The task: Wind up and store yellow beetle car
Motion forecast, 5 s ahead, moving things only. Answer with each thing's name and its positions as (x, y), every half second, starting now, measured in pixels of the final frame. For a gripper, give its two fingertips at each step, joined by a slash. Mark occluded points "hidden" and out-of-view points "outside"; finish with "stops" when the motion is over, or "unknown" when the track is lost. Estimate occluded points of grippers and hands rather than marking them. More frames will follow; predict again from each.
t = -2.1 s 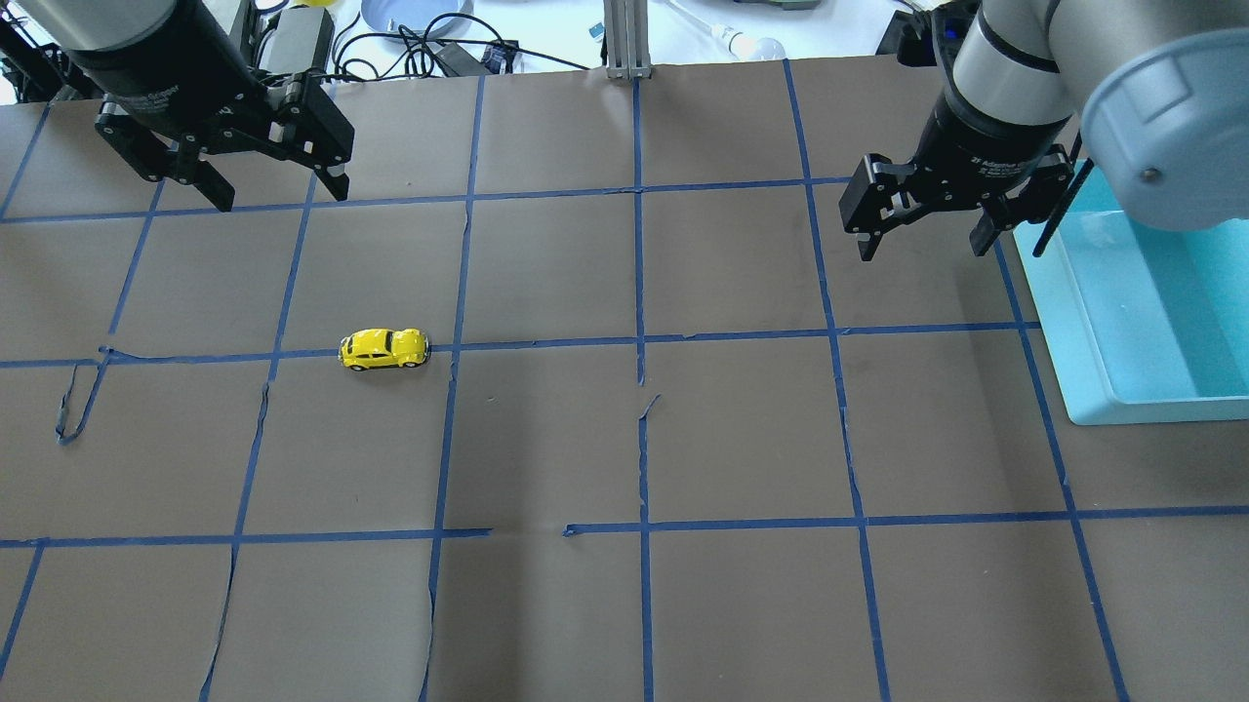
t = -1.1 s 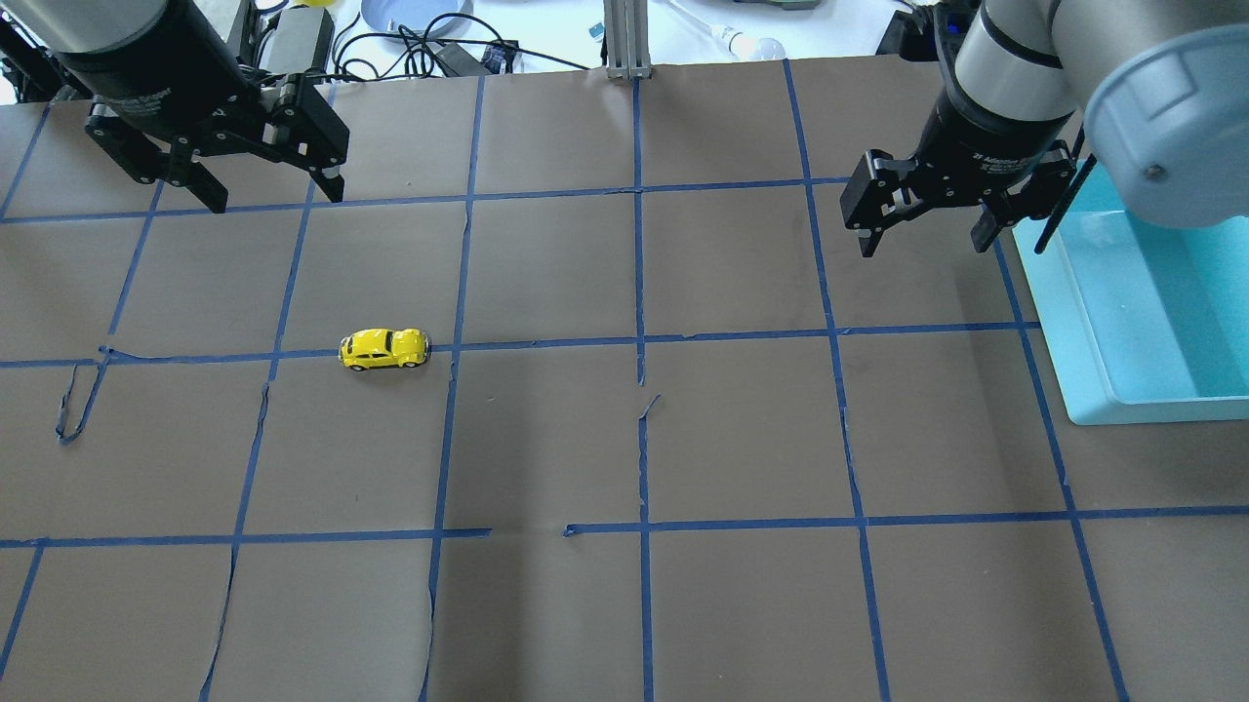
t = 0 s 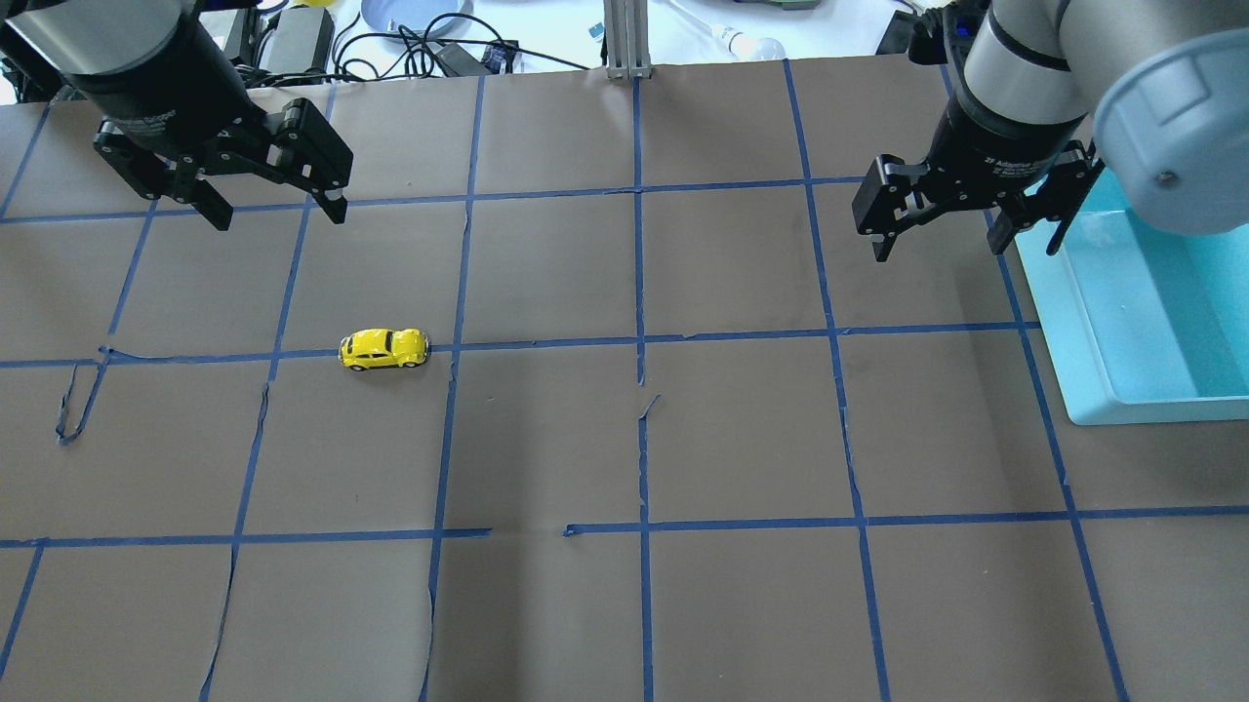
robot's left gripper: (233, 222)/(339, 215) (233, 225)/(338, 219) (235, 226)/(340, 219) (240, 228)/(343, 221) (242, 228)/(345, 223) (281, 240)/(363, 263) (318, 286)/(371, 333) (337, 304)/(363, 361) (363, 300)/(370, 355) (369, 300)/(362, 351) (375, 300)/(365, 357)

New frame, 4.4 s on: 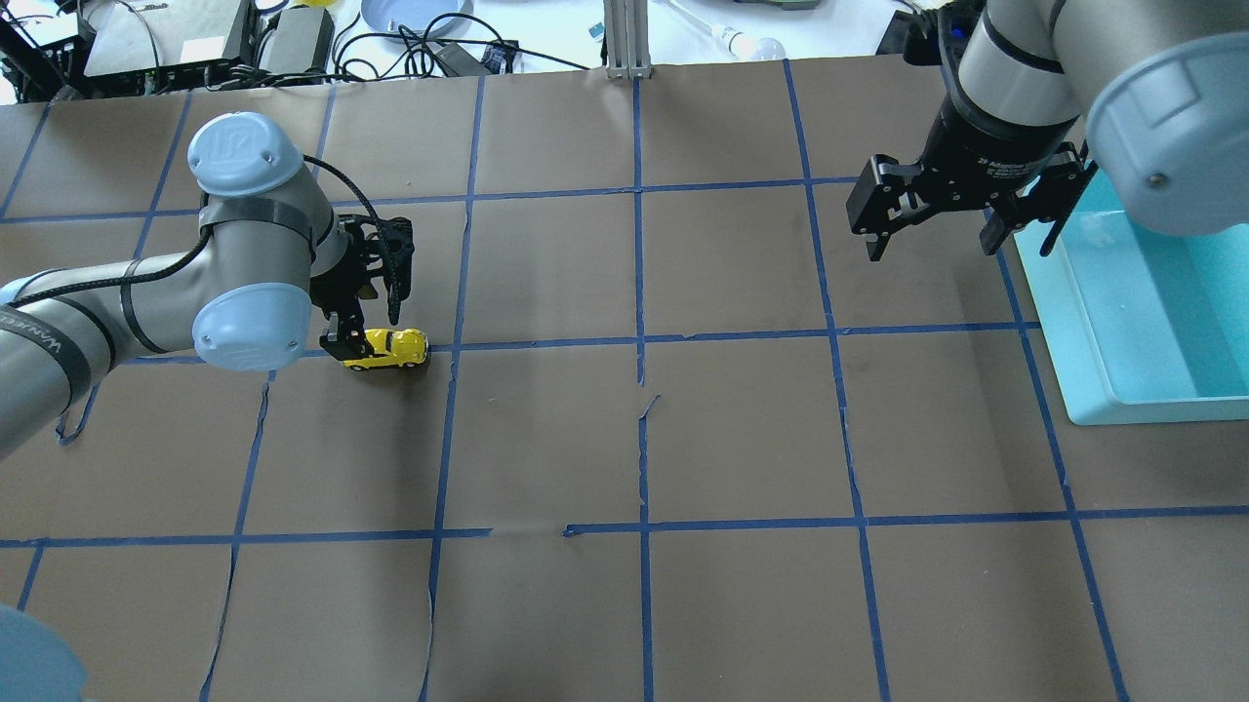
yellow beetle toy car: (384, 349) (384, 349) (384, 349) (384, 349) (384, 349) (381, 349) (364, 349) (328, 351) (305, 354) (295, 355) (330, 353)
robot's left gripper: (369, 299)/(364, 350) (372, 300)/(363, 358) (380, 306)/(374, 359) (382, 313)/(376, 362) (384, 322)/(379, 363) (382, 325)/(378, 359) (362, 331)/(359, 356) (326, 334)/(324, 360) (304, 338)/(300, 364) (293, 339)/(288, 366) (289, 325)/(282, 369)

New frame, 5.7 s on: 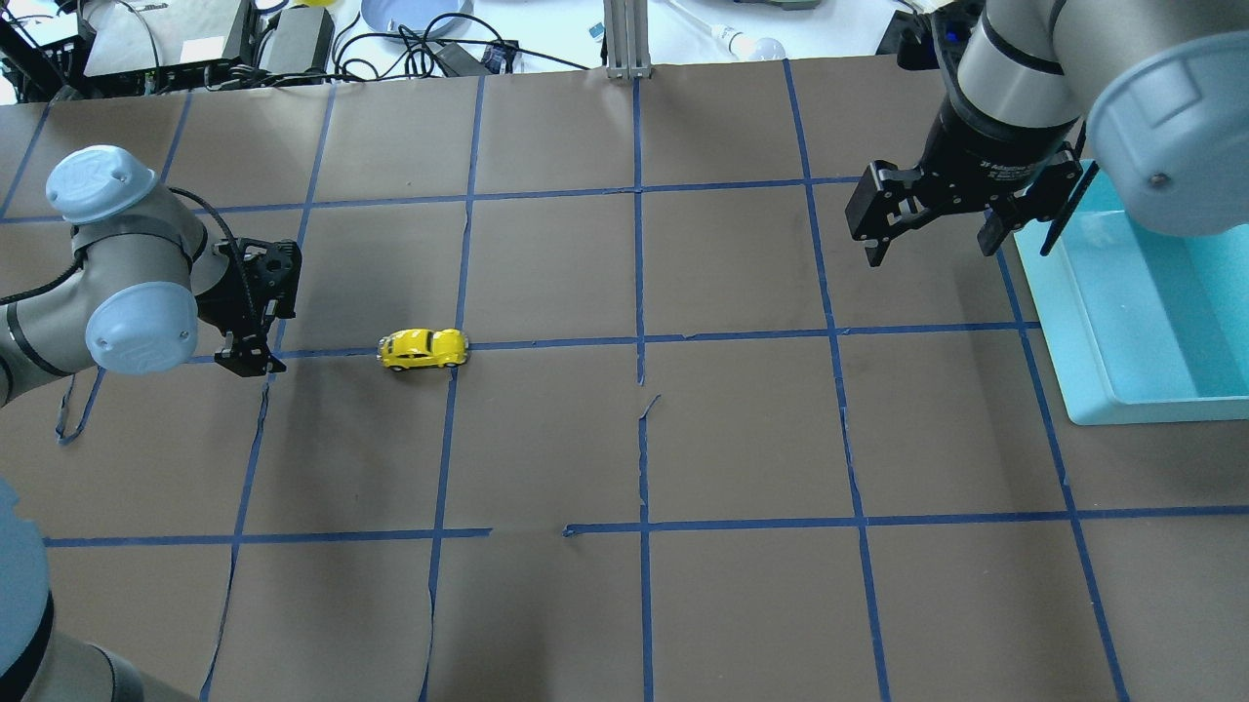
yellow beetle toy car: (424, 349) (682, 335) (898, 322) (967, 318) (972, 318) (972, 318) (972, 318) (972, 318) (972, 318) (974, 304) (981, 282)
robot's left gripper: (290, 314)/(282, 363) (328, 282)/(331, 333) (354, 213)/(389, 260) (341, 192)/(413, 219) (292, 213)/(394, 217) (264, 231)/(371, 229) (240, 241)/(350, 240) (223, 214)/(335, 212) (208, 221)/(323, 218) (231, 243)/(340, 239) (220, 219)/(332, 213)
robot's right gripper: (878, 257)/(982, 247) (880, 258)/(984, 246) (881, 262)/(984, 249) (893, 269)/(974, 229) (967, 271)/(1011, 213) (986, 296)/(1011, 235) (985, 311)/(992, 248) (980, 329)/(982, 269) (973, 339)/(975, 284) (977, 325)/(976, 296) (982, 283)/(981, 252)

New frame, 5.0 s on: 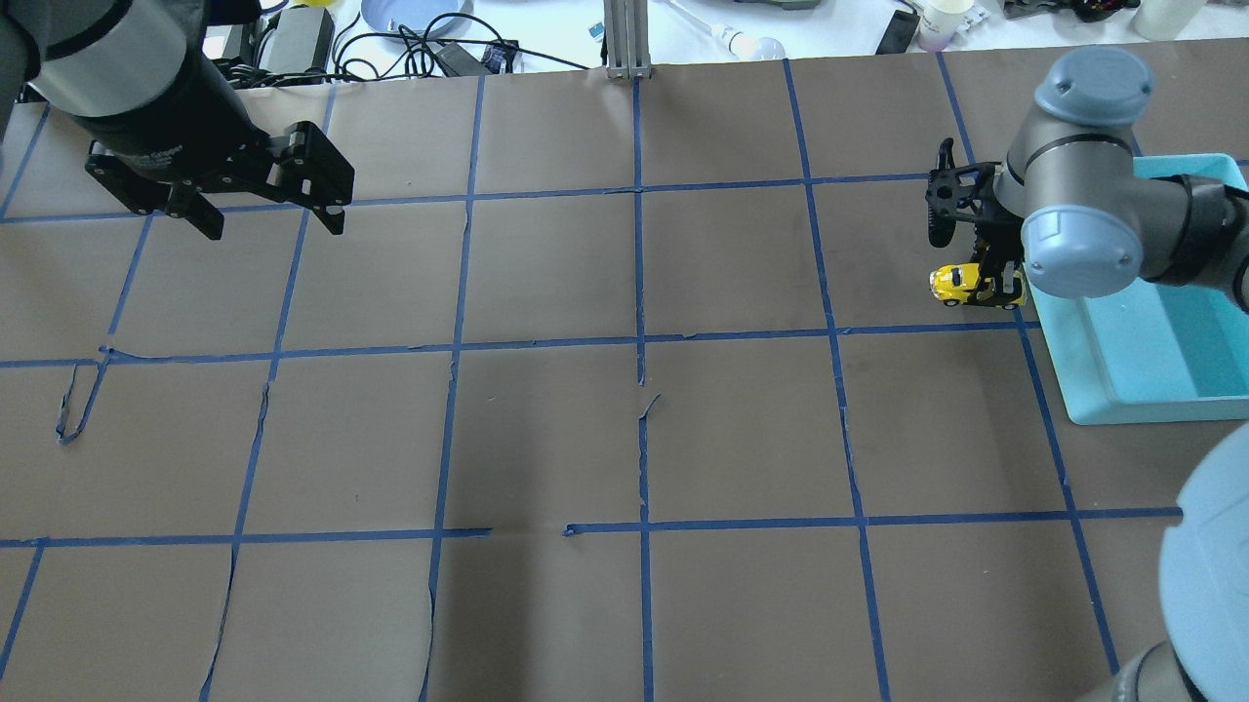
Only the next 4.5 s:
yellow beetle toy car: (978, 285) (1062, 207) (1171, 213) (1169, 257) (1150, 283) (1138, 293) (1123, 302) stops
robot's left gripper: (221, 221)/(332, 214) (238, 224)/(347, 219) (248, 216)/(354, 211) stops
robot's right gripper: (982, 285)/(980, 255) (1057, 218)/(1053, 186) (1198, 222)/(1188, 191) (1178, 267)/(1168, 238) (1157, 293)/(1148, 265) (1151, 299)/(1140, 263) (1200, 268)/(1199, 205) (1211, 254)/outside (1092, 219)/(1184, 194) (968, 210)/(1066, 198)

